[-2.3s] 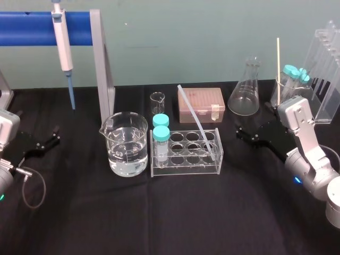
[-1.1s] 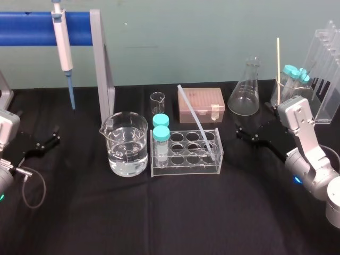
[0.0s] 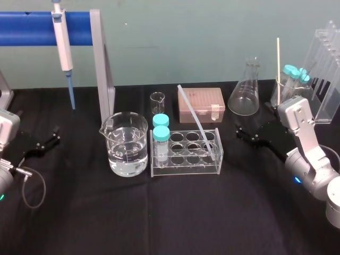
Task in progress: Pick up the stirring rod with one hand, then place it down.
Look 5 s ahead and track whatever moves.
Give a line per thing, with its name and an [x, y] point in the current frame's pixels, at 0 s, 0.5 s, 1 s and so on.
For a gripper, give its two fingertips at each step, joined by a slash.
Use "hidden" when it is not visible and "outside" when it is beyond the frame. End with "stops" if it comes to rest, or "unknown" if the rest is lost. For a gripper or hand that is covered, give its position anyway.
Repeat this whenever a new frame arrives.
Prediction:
translucent white stirring rod: [198, 122] [198, 122] [198, 122] [198, 122] [198, 122] [198, 122] [198, 122] [199, 122] [201, 121] [202, 121] [204, 115]
robot's right gripper: [237, 121]/[265, 105] [228, 114]/[256, 96] [200, 110]/[224, 88] [191, 106]/[212, 85] [184, 105]/[202, 85] [178, 109]/[194, 90] [177, 110]/[193, 91] [178, 108]/[192, 92] [182, 103]/[189, 96] [186, 101]/[188, 99] [186, 98]/[188, 96]

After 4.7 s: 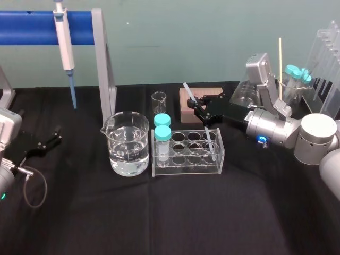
translucent white stirring rod: [203, 121] [204, 111] [211, 80] [229, 71] [236, 92] stops
robot's right gripper: [186, 101]/[188, 99] [187, 90]/[189, 88] [197, 58]/[199, 56] [217, 49]/[219, 46] [228, 70]/[231, 68] stops

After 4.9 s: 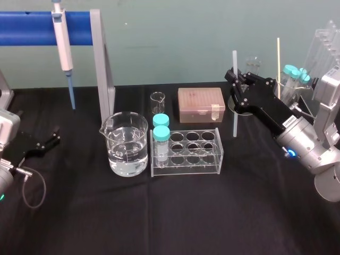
translucent white stirring rod: [236, 94] [236, 94] [228, 95] [221, 96] [213, 96] [207, 97] [203, 103] [201, 112] [201, 118] [201, 119] [199, 122]
robot's right gripper: [228, 71]/[231, 69] [228, 71]/[231, 69] [226, 71]/[228, 70] [212, 77]/[215, 75] [201, 75]/[203, 72] [196, 77]/[198, 75] [190, 84]/[192, 82] [190, 94]/[192, 92] [189, 101]/[191, 99] stops

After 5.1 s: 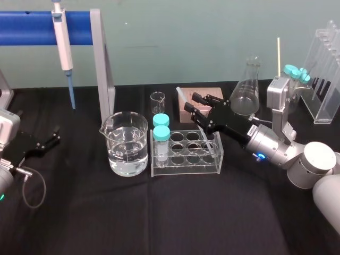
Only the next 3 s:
robot's right gripper: [186, 103]/[192, 96] [181, 108]/[195, 92] [181, 102]/[200, 82] [212, 72]/[240, 59] [223, 90]/[251, 83] [222, 94]/[250, 87] [222, 95]/[250, 87]

